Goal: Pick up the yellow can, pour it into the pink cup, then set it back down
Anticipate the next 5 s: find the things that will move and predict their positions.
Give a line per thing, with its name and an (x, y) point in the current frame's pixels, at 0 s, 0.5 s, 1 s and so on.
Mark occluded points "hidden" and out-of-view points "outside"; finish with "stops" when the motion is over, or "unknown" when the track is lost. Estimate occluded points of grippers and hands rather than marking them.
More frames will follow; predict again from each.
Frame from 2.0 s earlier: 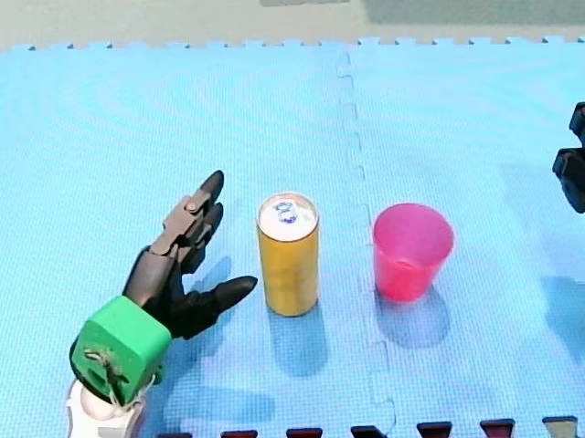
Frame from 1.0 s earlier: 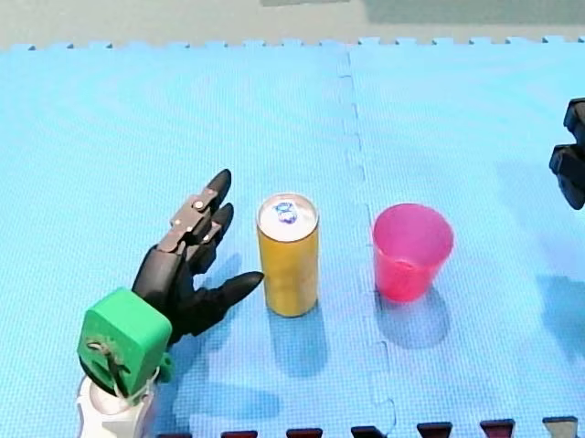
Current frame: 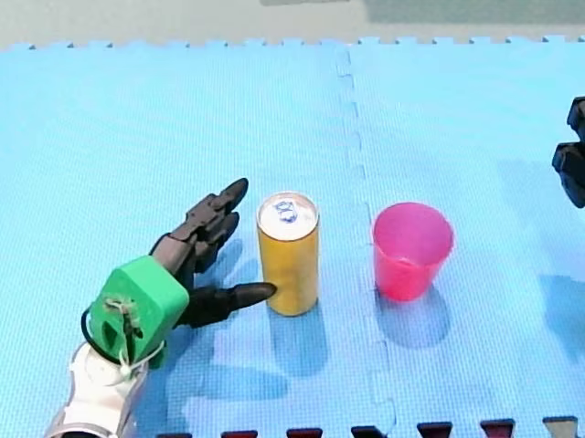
yellow can: (289, 255) (289, 255) (289, 255) (289, 255) (289, 255) (293, 255) (296, 254) (296, 253) (298, 253) (297, 251) (289, 240)
robot's left hand: (254, 248) (259, 249) (269, 254) (285, 264) (289, 268) (293, 270) (305, 264) (311, 251) (318, 255) (313, 266) (308, 266)

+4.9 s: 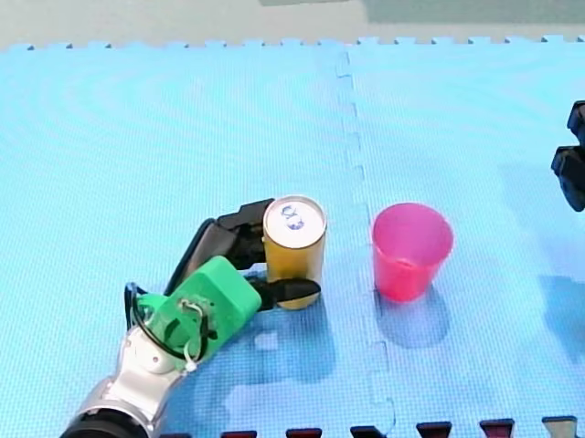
yellow can: (294, 252) (270, 191) (266, 155) (278, 130) (291, 105) (322, 111) (349, 129) (352, 139) stops
robot's left hand: (310, 266) (294, 207) (291, 169) (291, 130) (297, 119) (318, 128) (340, 141) (337, 143) (327, 139) (325, 133) (324, 132)
robot's right hand: (575, 147) (575, 148) (569, 151) (563, 153) (560, 157) (558, 157) stops

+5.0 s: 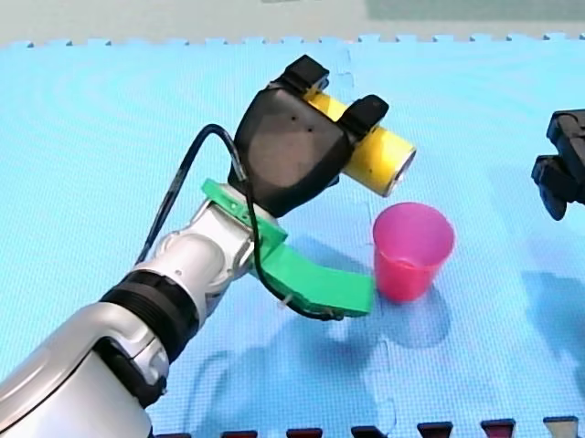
yellow can: (356, 141) (355, 142) (356, 144) (357, 144) (355, 141) (338, 142) (321, 143) (306, 145) (309, 166) (298, 169) (283, 193)
robot's left hand: (324, 132) (321, 132) (322, 131) (323, 131) (325, 131) (318, 132) (301, 142) (296, 147) (312, 174) (327, 182) (310, 198)
robot's right hand: (554, 156) (554, 156) (555, 156) (556, 156) (556, 155) (560, 156) (568, 157) (571, 158) (571, 159) (569, 159) (573, 155)

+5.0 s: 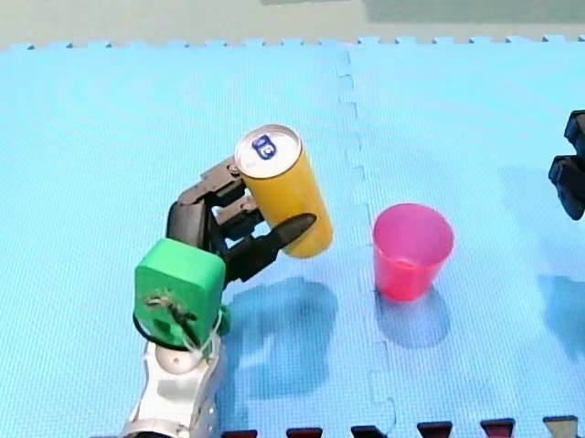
yellow can: (284, 191) (267, 218) (271, 228) (276, 232) (279, 240) (281, 248) (285, 254) stops
robot's left hand: (310, 196) (289, 226) (287, 233) (294, 241) (298, 246) (302, 252) (304, 261) (309, 265) (290, 255) (283, 256) (284, 256)
robot's right hand: (573, 155) (574, 154) (578, 154) (583, 153) outside outside outside outside stops

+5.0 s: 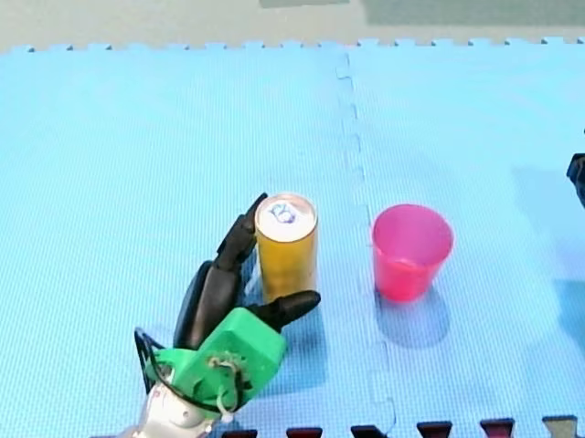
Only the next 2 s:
robot's left hand: (284, 256) (273, 260) (264, 256) (244, 255) unknown

